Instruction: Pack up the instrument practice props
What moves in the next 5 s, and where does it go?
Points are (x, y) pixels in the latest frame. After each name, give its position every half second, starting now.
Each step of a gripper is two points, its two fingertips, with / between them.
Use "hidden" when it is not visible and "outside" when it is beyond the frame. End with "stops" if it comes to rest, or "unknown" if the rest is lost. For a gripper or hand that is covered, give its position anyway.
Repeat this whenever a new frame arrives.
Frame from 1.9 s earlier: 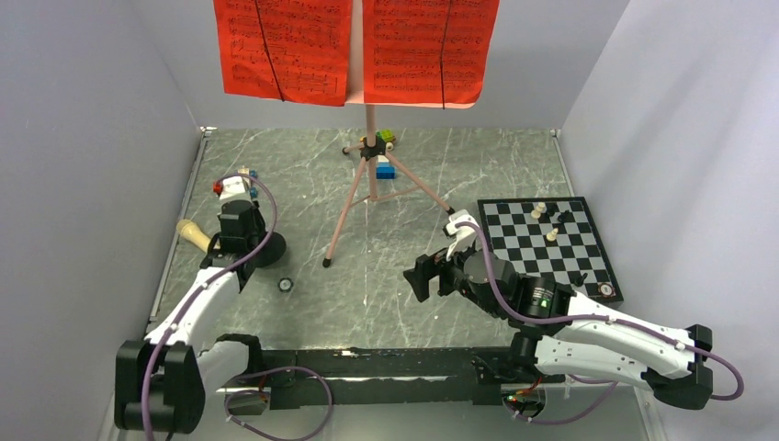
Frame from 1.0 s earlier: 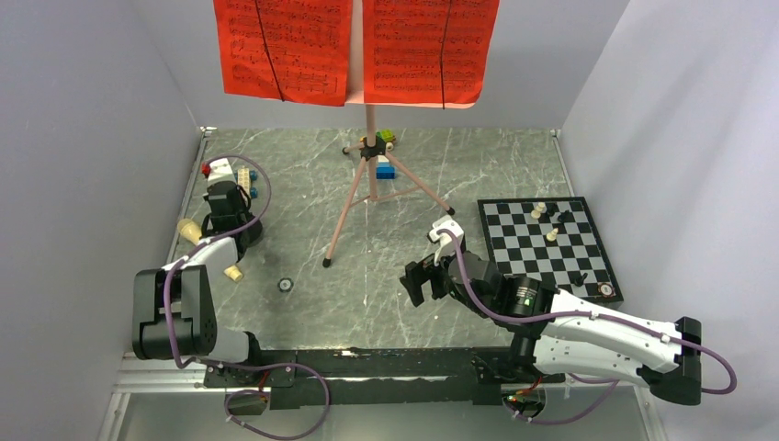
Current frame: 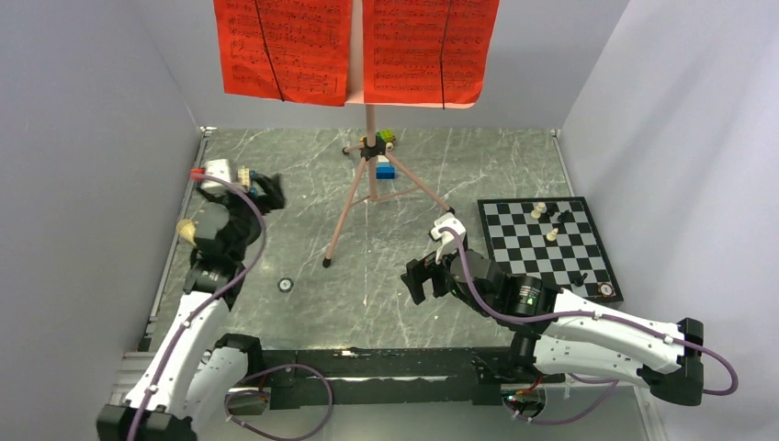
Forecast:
pink tripod music stand: (366, 112) (366, 112) (366, 112) (361, 116) (351, 121) (348, 123) (345, 124) (343, 125) (342, 125) stops
red sheet music page: (285, 50) (285, 50) (285, 50) (277, 54) (266, 60) (263, 62) (259, 63) (257, 64) stops
red sheet music page: (427, 51) (427, 51) (427, 51) (423, 53) (416, 58) (414, 59) (412, 60) (409, 60) (409, 61) (408, 63) (413, 69)
robot's left gripper: (240, 180)/(277, 175) (326, 211)/(349, 218) (338, 229)/(350, 233) (338, 236)/(342, 237) (334, 248)/(337, 249) (333, 251)/(337, 252) (332, 253)/(336, 254) (332, 254)/(336, 255) (332, 256)/(336, 257) (332, 257)/(335, 258) (329, 265)/(333, 267)
robot's right gripper: (403, 274)/(435, 253) (403, 275)/(436, 256) (400, 274)/(433, 255) (401, 273)/(434, 254) (416, 240)/(452, 229) (395, 207)/(423, 194) (405, 198)/(409, 196) (398, 211)/(406, 207) (388, 198)/(406, 187) (395, 192)/(400, 189) (398, 207)/(402, 204)

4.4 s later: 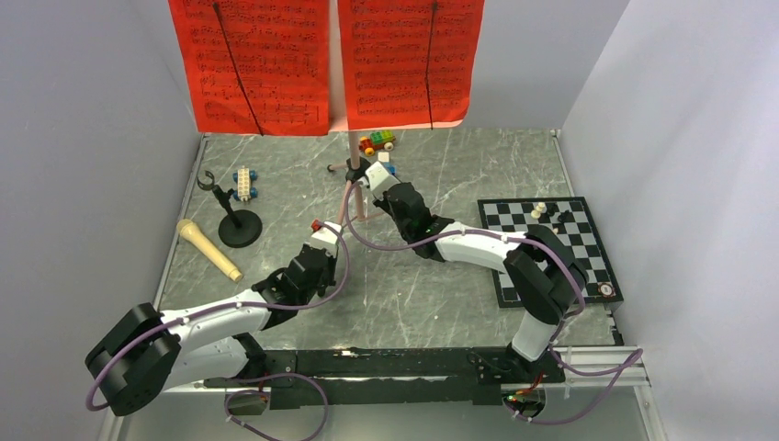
pink tripod music stand: (342, 125) (343, 130) (362, 134) stops
red sheet music page: (256, 66) (253, 69) (270, 69) stops
red sheet music page: (408, 62) (411, 68) (430, 79) (437, 89) stops
robot's left gripper: (332, 257)/(335, 258) (329, 264)/(333, 266) (331, 269)/(334, 271) (329, 276)/(332, 278) (327, 278)/(332, 280) (329, 276)/(333, 278) (325, 271)/(342, 275) (305, 252)/(338, 256) (317, 231)/(346, 248) (349, 194)/(369, 228) (384, 126)/(402, 171)
robot's right gripper: (396, 192)/(400, 188) (397, 205)/(401, 201) (407, 224)/(412, 221) (410, 237)/(414, 234) (407, 233)/(411, 230) (406, 230)/(411, 227) (401, 253)/(425, 237) (426, 241)/(457, 231) (470, 212)/(500, 206) (490, 182)/(520, 171) (456, 162)/(490, 151)

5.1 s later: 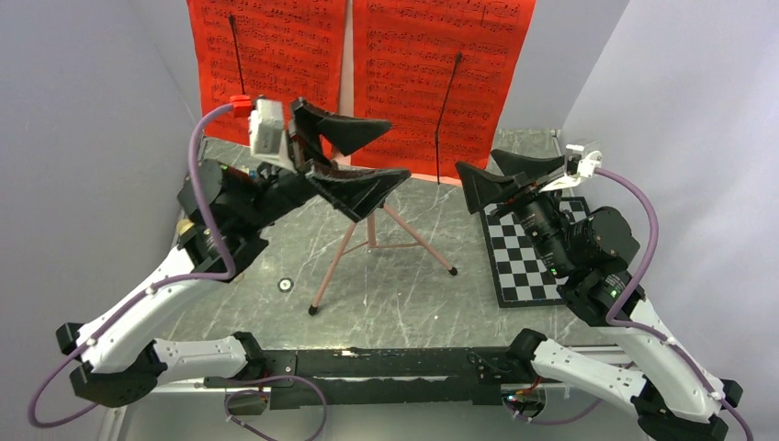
red sheet music page: (435, 86) (435, 86) (435, 86) (435, 86) (436, 86) (436, 87) (438, 88) (438, 88) (440, 88) (456, 89) (486, 90)
robot's left gripper: (390, 124)/(408, 168) (436, 125)/(453, 160) (443, 122)/(457, 149) (458, 121)/(464, 132) (463, 128)/(463, 128) (461, 128)/(461, 128) (431, 103)/(448, 123) (443, 108)/(460, 125) (451, 119)/(454, 122) stops
robot's right gripper: (456, 160)/(490, 149) (459, 148)/(484, 141) (472, 147)/(483, 144) (479, 146)/(482, 145) (481, 147)/(482, 147) (482, 151)/(483, 151) (482, 151)/(483, 151) (482, 151)/(482, 151) (480, 151)/(480, 151) (489, 155)/(490, 155) (521, 163)/(524, 162)

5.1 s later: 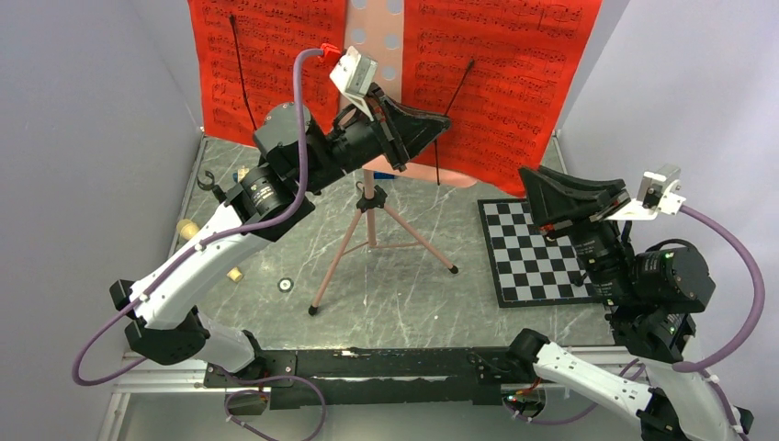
red sheet music page: (489, 90) (489, 92) (483, 90) (471, 89) (479, 90) (486, 90) (480, 90) (467, 91) (473, 92) (499, 95) (503, 99)
robot's right gripper: (519, 164)/(525, 161) (500, 164)/(519, 155) (494, 155)/(526, 143) (502, 145)/(514, 142) (524, 149)/(524, 149) (496, 154)/(529, 144) (499, 152)/(523, 145) (500, 155)/(511, 150) (507, 154)/(507, 154) (503, 169)/(538, 155) (492, 163)/(534, 152)

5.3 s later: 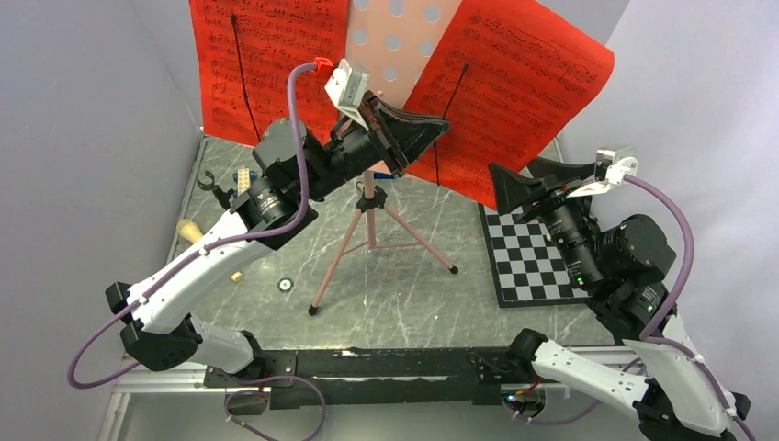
red sheet music page: (499, 101) (495, 99) (520, 97) (553, 122) (552, 175) (551, 229) (556, 284) (512, 275) (462, 248) (452, 207) (451, 163)
robot's left gripper: (448, 123)/(448, 123) (449, 123)/(449, 123) (445, 124)/(445, 124) (438, 122)/(438, 122) (428, 131)/(439, 141) (403, 149)/(420, 165) (393, 163)/(410, 179) (387, 182)/(402, 197) (361, 225)/(376, 236) (338, 238)/(352, 247) (338, 251)/(353, 258)
robot's right gripper: (489, 161)/(521, 153) (513, 157)/(513, 157) (530, 160)/(530, 160) (576, 177)/(576, 177) (596, 188)/(596, 188) (581, 207)/(582, 207) (601, 233)/(601, 233) (554, 224)/(554, 223) (490, 211)/(491, 210) (506, 178)/(506, 178) (485, 152)/(485, 152)

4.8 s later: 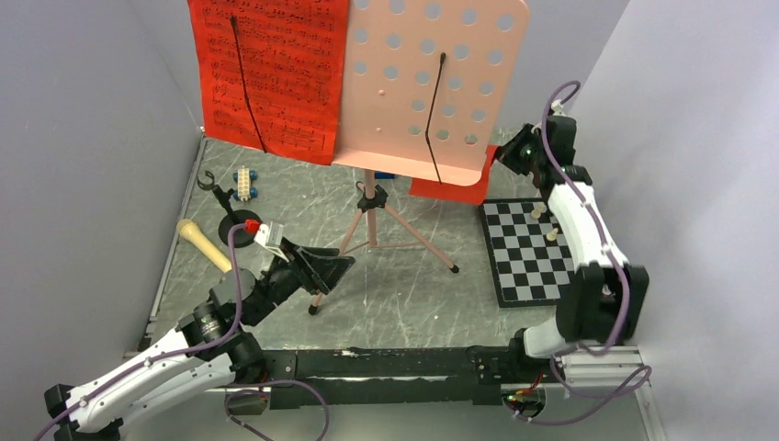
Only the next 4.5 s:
red sheet music page: (454, 173) (446, 151) (443, 172) (445, 180) stops
robot's left gripper: (339, 250)/(353, 257) (341, 253)/(357, 258) (348, 256)/(365, 261) (346, 260)/(362, 264) (338, 261)/(358, 266) (309, 250)/(330, 254) (250, 223)/(277, 230) (192, 162)/(224, 174) (191, 136)/(230, 149) (191, 125)/(231, 135)
robot's right gripper: (494, 154)/(495, 154) (479, 129)/(479, 130) (471, 176)/(471, 176) (465, 191)/(469, 197) (480, 159)/(498, 175) (437, 242)/(459, 241) (382, 278)/(406, 258) (301, 199)/(344, 175) (303, 150)/(352, 142) (292, 139)/(337, 134)

